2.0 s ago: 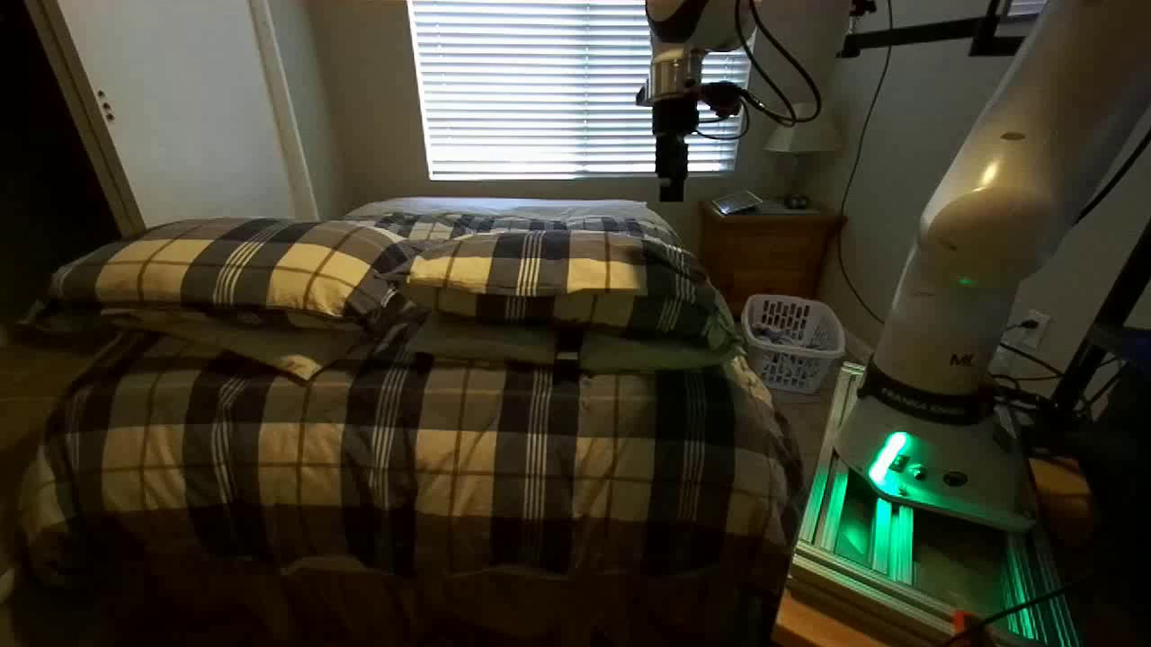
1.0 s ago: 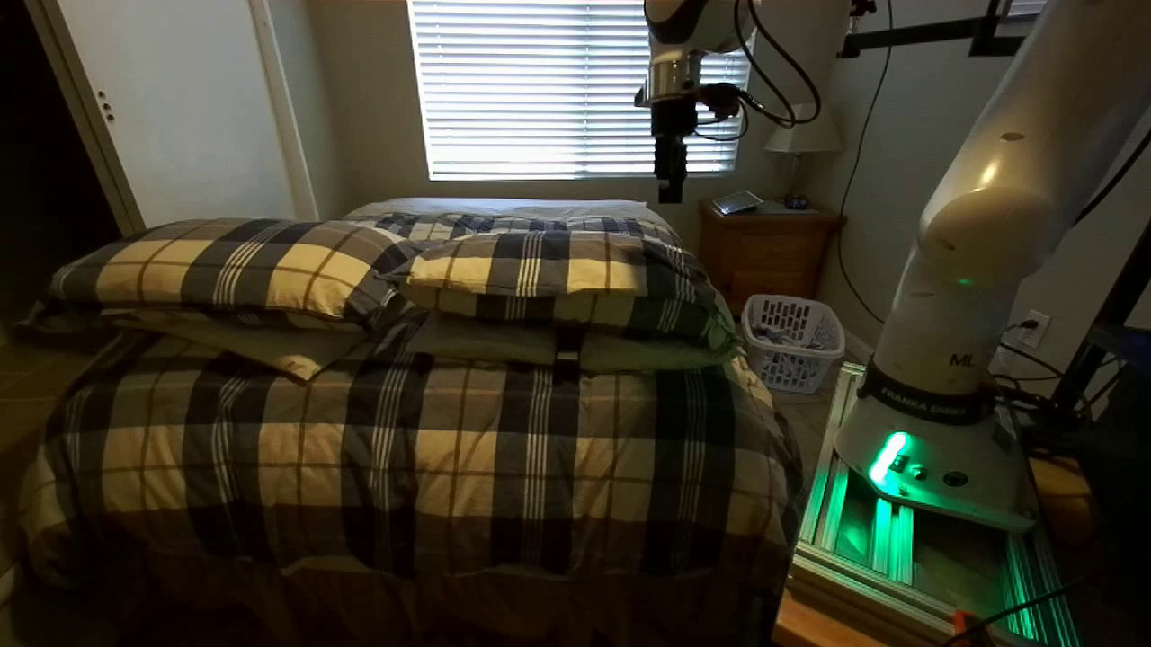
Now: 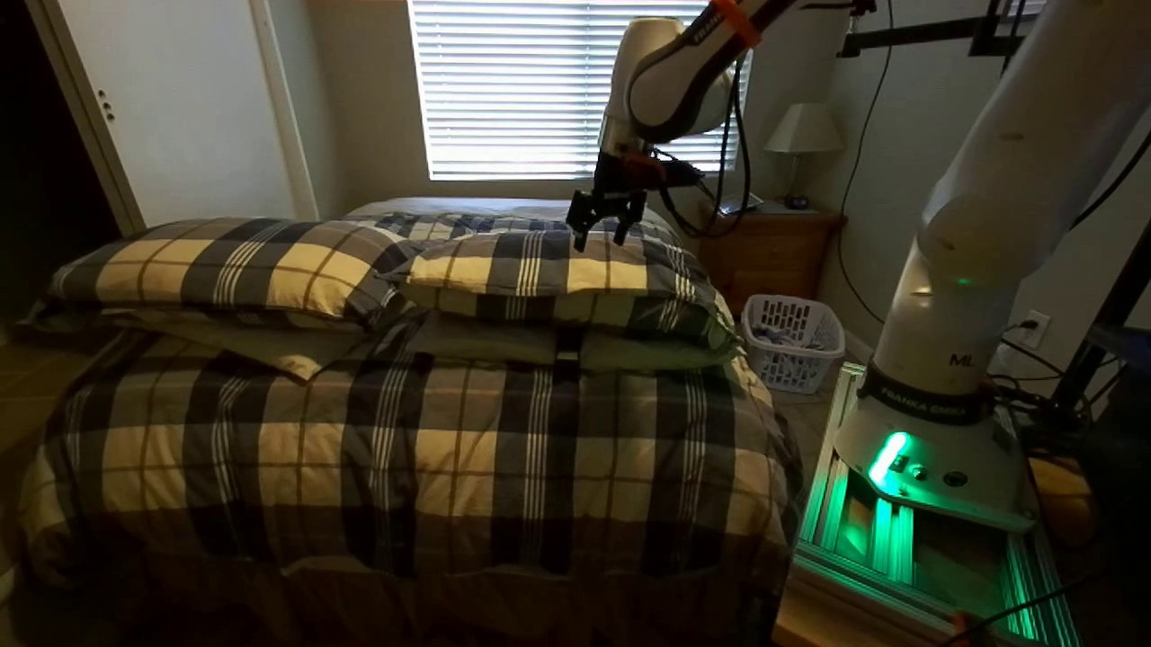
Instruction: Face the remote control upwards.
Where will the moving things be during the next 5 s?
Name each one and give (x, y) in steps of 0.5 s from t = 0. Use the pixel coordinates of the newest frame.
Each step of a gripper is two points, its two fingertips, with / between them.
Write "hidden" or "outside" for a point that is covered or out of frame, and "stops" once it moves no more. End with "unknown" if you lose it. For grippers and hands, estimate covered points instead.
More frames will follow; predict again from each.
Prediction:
gripper: (617, 243)/(581, 249) (619, 280)/(578, 286) (611, 301)/(570, 307) (608, 304)/(567, 310) (612, 305)/(569, 308) (616, 309)/(572, 311) (599, 343)/(557, 347) (577, 376)/(536, 382) (579, 371)/(538, 377) (577, 357)/(536, 365) (574, 349)/(534, 355)

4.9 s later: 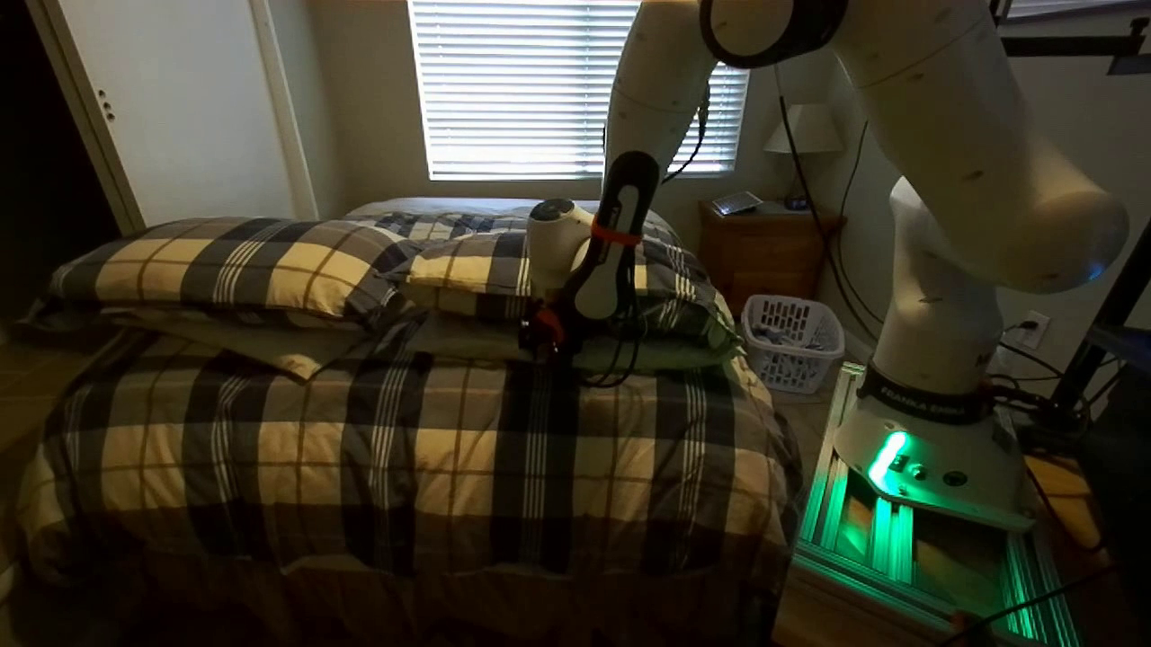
black remote control: (568, 354) (568, 354) (568, 354) (568, 354) (568, 354) (568, 354) (567, 356) (566, 359) (563, 365) (559, 369) (552, 373)
gripper: (576, 350)/(536, 357) (574, 341)/(537, 346) (578, 337)/(543, 342) (585, 337)/(545, 343) (583, 343)/(548, 348) (578, 345)/(552, 349) (575, 352)/(551, 360) (568, 362)/(546, 375) (567, 362)/(549, 379) stops

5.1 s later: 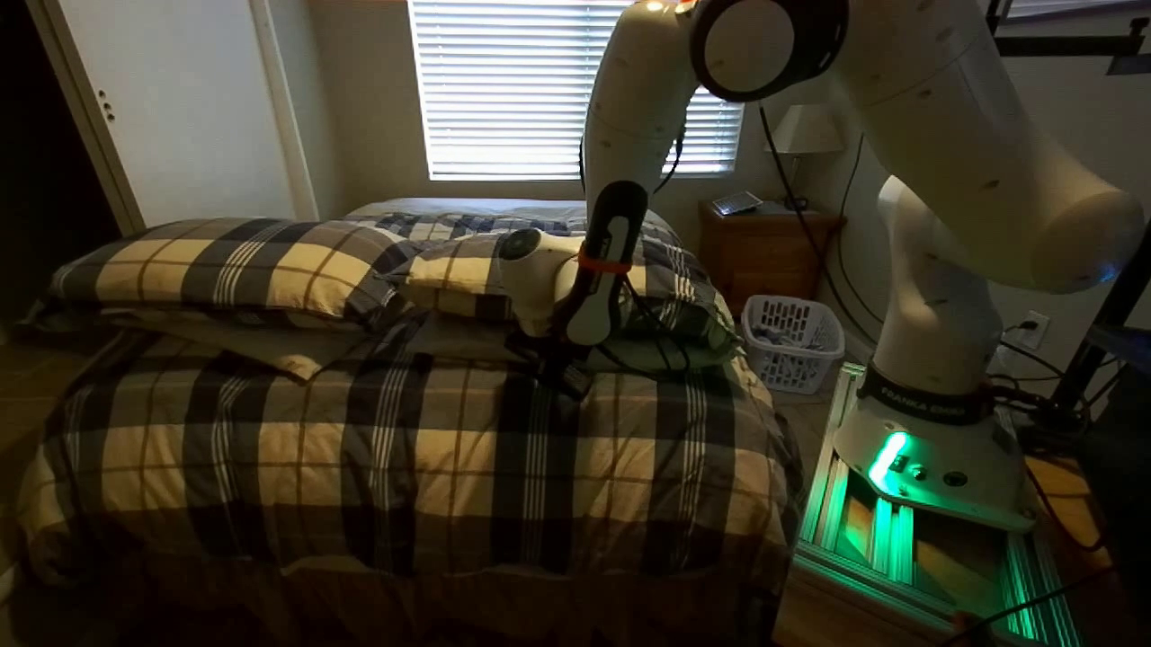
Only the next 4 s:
gripper: (565, 362)/(556, 384) (558, 382)/(553, 406) (554, 373)/(550, 397) (548, 361)/(540, 398) (531, 354)/(518, 390) (515, 332)/(492, 366) (515, 304)/(481, 333) (513, 284)/(470, 304) (513, 262)/(466, 278)

